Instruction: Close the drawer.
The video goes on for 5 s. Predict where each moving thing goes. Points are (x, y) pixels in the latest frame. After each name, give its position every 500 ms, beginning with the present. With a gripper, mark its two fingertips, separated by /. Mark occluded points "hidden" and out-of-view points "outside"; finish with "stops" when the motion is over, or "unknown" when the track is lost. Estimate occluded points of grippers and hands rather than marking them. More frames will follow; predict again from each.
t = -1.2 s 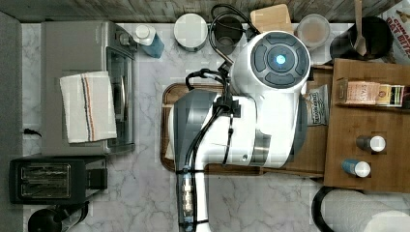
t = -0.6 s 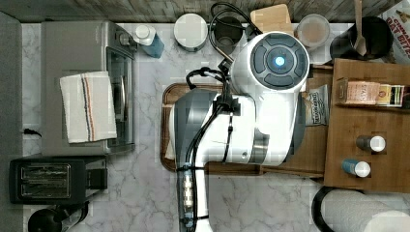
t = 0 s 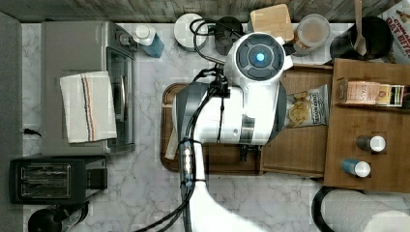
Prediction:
wooden drawer with black handle: (299, 119) (299, 119) (299, 119) (299, 119) (299, 119) (304, 119) (312, 120) (331, 120) (347, 121) (359, 122) (359, 122)
bag of potato chips: (302, 108) (302, 108) (302, 108) (302, 108) (302, 108) (307, 109) (315, 109) hidden hidden hidden hidden
gripper: (241, 80)/(235, 78) (239, 89)/(234, 88) (238, 99)/(233, 98) (241, 95)/(236, 95) (240, 105)/(235, 104) (242, 115)/(237, 114) (252, 116)/(248, 116) (275, 109)/(270, 108) (307, 111)/(302, 111) stops

